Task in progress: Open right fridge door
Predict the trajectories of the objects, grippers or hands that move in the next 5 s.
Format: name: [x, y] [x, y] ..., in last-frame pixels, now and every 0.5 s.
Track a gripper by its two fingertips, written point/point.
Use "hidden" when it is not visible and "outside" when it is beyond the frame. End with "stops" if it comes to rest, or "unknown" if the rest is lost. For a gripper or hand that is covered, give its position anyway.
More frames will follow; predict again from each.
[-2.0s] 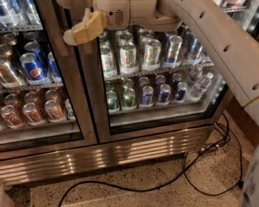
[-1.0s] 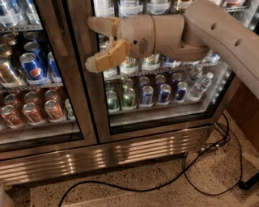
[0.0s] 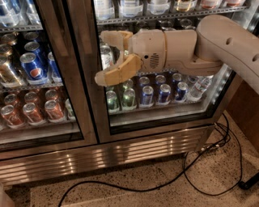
robot gripper: [97, 78]/[101, 36] [89, 71]/[98, 27] [82, 62]/[95, 19] [78, 61]/[89, 17] [74, 59]/[84, 16] [69, 55]/[79, 16] [60, 49]/[72, 19] [61, 50]/[70, 20] [62, 50]/[69, 21] stops

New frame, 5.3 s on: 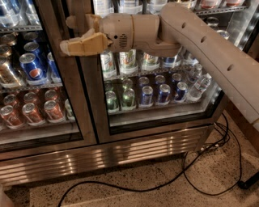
robot gripper: [62, 46]/[67, 21] [63, 35]/[67, 22] [67, 28]/[68, 24] [63, 33]/[64, 29] [63, 32]/[65, 29] [63, 32]/[65, 28] [64, 32]/[65, 28] [64, 33]/[65, 29] [63, 33]/[65, 30] stops

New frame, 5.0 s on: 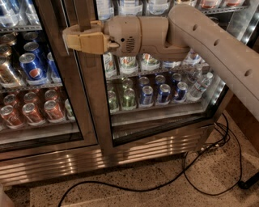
robot gripper: [64, 35]/[65, 31] [64, 36]/[65, 32] [65, 37]/[66, 34] [65, 38]/[66, 34] [65, 39]/[66, 35] [65, 39]/[67, 36] [66, 40]/[67, 37] [66, 41]/[67, 37] [66, 41]/[68, 37] stops

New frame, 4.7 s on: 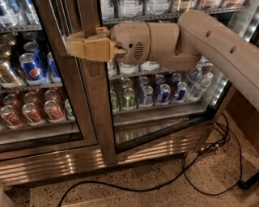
robot gripper: [67, 42]/[68, 38] [67, 43]/[69, 39] [68, 44]/[69, 40] [68, 45]/[70, 42] [69, 46]/[70, 42] [69, 47]/[70, 43] [69, 49]/[71, 44] [71, 50]/[72, 46] stops

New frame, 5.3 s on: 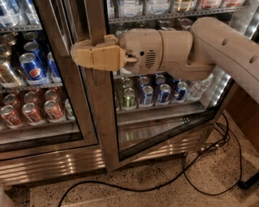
robot gripper: [72, 52]/[73, 48] [73, 54]/[74, 50] [74, 55]/[75, 50] [75, 56]/[76, 52] [75, 57]/[76, 53] [76, 58]/[77, 53] [77, 58]/[78, 54] [78, 60]/[79, 55] stops

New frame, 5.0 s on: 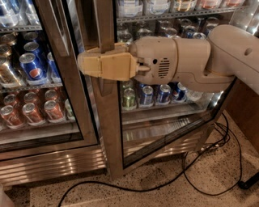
robot gripper: [79, 61]/[80, 56] [80, 66]/[79, 55] [83, 79]/[79, 52] [88, 83]/[80, 52] [87, 84]/[81, 53] [87, 84]/[82, 54] [87, 85]/[83, 54] [85, 86]/[83, 55] [85, 86]/[83, 55] [83, 87]/[83, 56] [82, 88]/[83, 56]

